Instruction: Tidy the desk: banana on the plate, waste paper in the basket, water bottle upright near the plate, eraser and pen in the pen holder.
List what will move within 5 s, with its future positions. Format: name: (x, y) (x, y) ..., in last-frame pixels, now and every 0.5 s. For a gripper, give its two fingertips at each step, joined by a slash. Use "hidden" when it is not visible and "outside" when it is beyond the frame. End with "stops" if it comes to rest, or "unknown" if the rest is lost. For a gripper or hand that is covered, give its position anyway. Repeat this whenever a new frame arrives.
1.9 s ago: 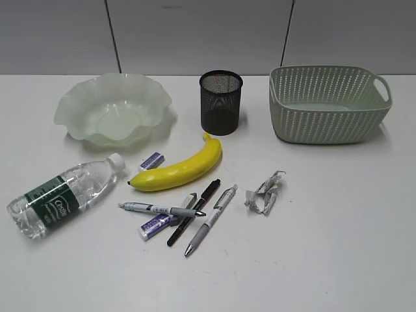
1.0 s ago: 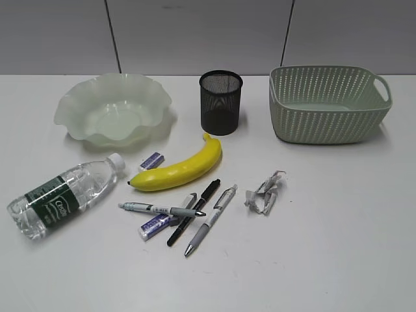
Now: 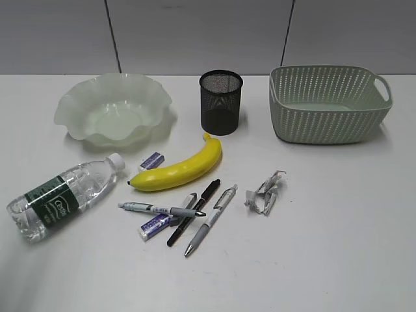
yellow banana: (182, 170) (182, 170) (182, 170) (182, 170) (191, 168) (210, 125) (163, 57) (105, 76) (124, 110) stops
robot's left gripper: outside (83, 101)/(106, 108) (173, 133)/(194, 144) (186, 155)/(207, 171) (198, 161)/(209, 172) (235, 138)/(249, 147) (169, 22)/(185, 32) (112, 72)/(127, 75) (110, 78)/(131, 82) outside outside

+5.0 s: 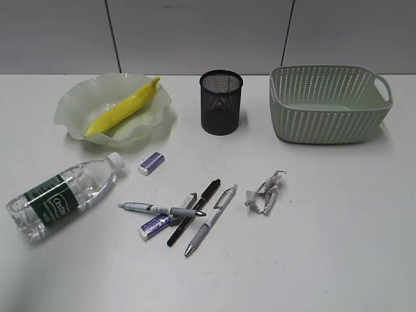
crumpled waste paper: (265, 194) (265, 194) (265, 194) (265, 194) (265, 194) (265, 194) (265, 179) (289, 120) (325, 72) (309, 97) (298, 111)
robot's right gripper: outside outside outside (363, 123)/(378, 120) (277, 172)/(308, 176) (252, 182)/(285, 192) (266, 187)/(268, 188) (271, 101)/(272, 101) (336, 49)/(337, 50) (311, 68)/(348, 72) (388, 73)/outside

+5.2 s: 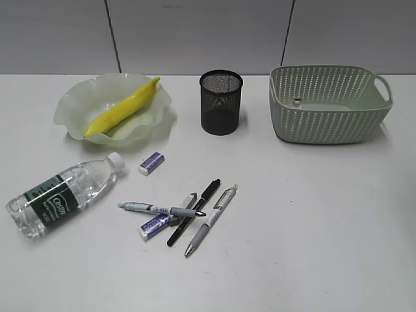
water bottle with green label: (65, 196) (65, 196) (65, 196) (65, 196) (65, 196) (65, 196) (66, 186) (68, 171) (59, 154) (53, 148) (60, 154)
robot's left gripper: outside outside outside outside (61, 151)/(88, 164) (79, 161)/(102, 180) (82, 178)/(100, 194) (85, 166)/(106, 177) (64, 122)/(92, 133) (36, 123)/(69, 125) (51, 141)/(82, 144)

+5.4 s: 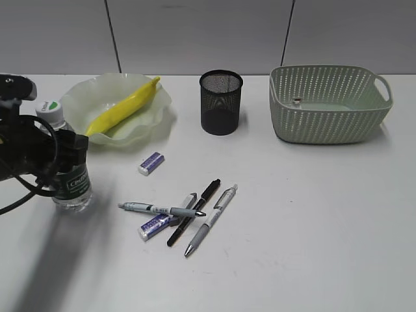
robot's left gripper: (51, 140)/(84, 143) (34, 112)/(76, 115) outside/(2, 86) outside outside stops
robot's right gripper: outside outside outside outside outside outside (245, 134)/(259, 116) (154, 182)/(163, 164) (146, 217)/(155, 199) (150, 213)/(158, 197) (148, 210)/(156, 195)

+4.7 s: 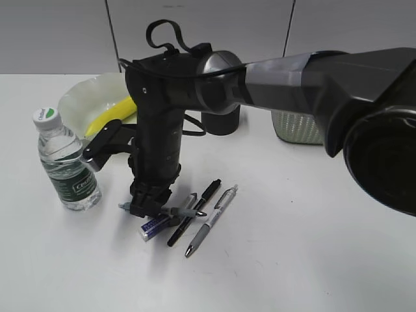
blue-grey click pen: (162, 209) (162, 209) (162, 209) (164, 200) (178, 135) (202, 73) (227, 38) (232, 32) (224, 43) (220, 72) (220, 92)
robot's right gripper: (150, 213)/(157, 197) (146, 209)/(154, 193) (143, 209)/(151, 194) (147, 210)/(151, 204) (151, 155)/(156, 149) (197, 24)/(204, 22) (213, 12)/(220, 11) (227, 19)/(234, 19) (220, 31)/(226, 30) (206, 41)/(225, 38) (214, 52)/(234, 47)

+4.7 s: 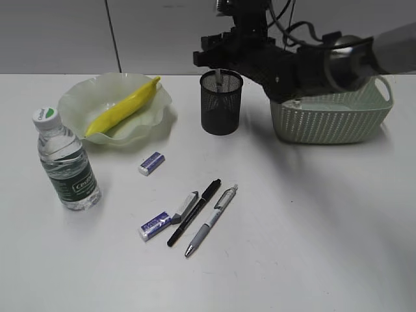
robot's left gripper: outside outside outside outside outside outside (112, 146)/(135, 150) (201, 187)/(227, 194) (203, 198)/(226, 207) (203, 208)/(225, 218) (211, 221)/(227, 228)
robot's right gripper: (206, 43)/(225, 40) (236, 75)/(257, 68) (334, 129)/(362, 117) outside outside stops

